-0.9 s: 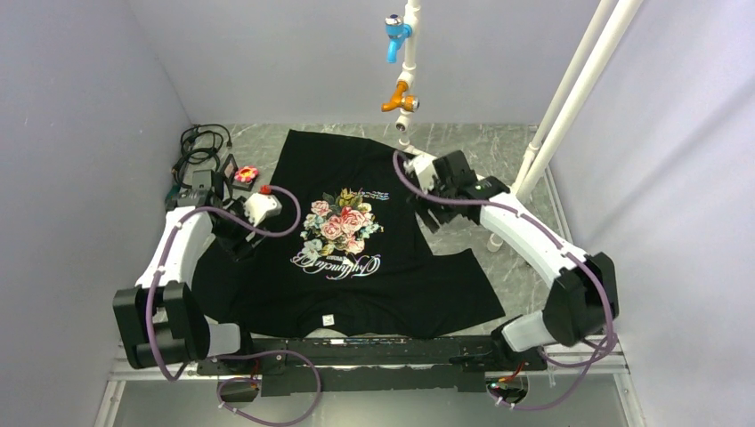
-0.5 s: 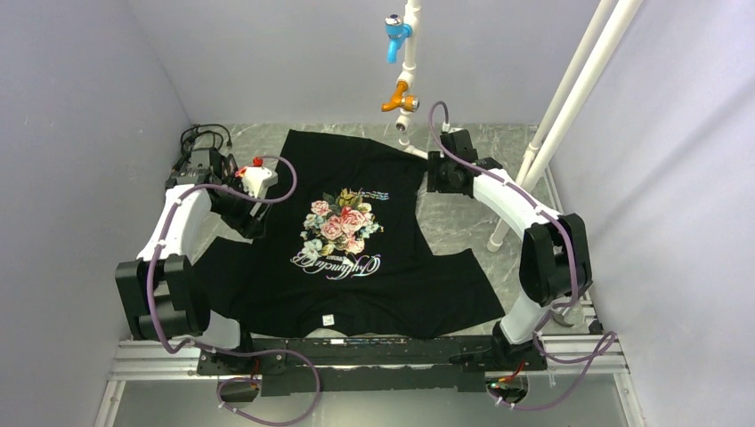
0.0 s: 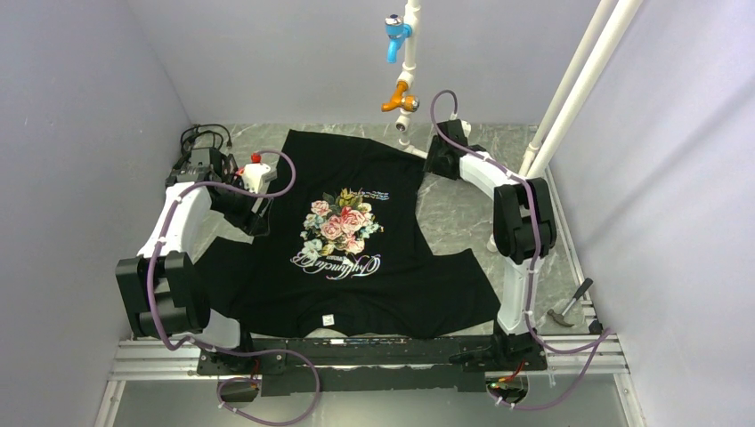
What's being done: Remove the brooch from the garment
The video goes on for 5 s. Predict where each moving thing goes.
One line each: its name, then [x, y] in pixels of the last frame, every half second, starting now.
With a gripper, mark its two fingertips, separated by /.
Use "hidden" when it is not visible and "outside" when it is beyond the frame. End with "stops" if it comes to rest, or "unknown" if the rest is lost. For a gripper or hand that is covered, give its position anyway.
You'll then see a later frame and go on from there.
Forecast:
robot's left gripper: [253, 219]/[269, 232] [253, 220]/[269, 233] [254, 220]/[270, 232] [255, 220]/[271, 230] [256, 219]/[272, 229] [255, 216]/[273, 226] [250, 205]/[274, 218] [239, 208]/[268, 225] [224, 229]/[257, 247] [210, 232]/[247, 248] [202, 233]/[241, 246]
robot's right gripper: [428, 169]/[442, 173] [421, 165]/[438, 170] [428, 167]/[430, 168] [430, 158]/[430, 158] [438, 154]/[439, 154] [429, 147]/[453, 149] [411, 170]/[441, 166] [421, 200]/[453, 187] [446, 228]/[479, 208] [455, 239]/[488, 220] [460, 239]/[494, 221]

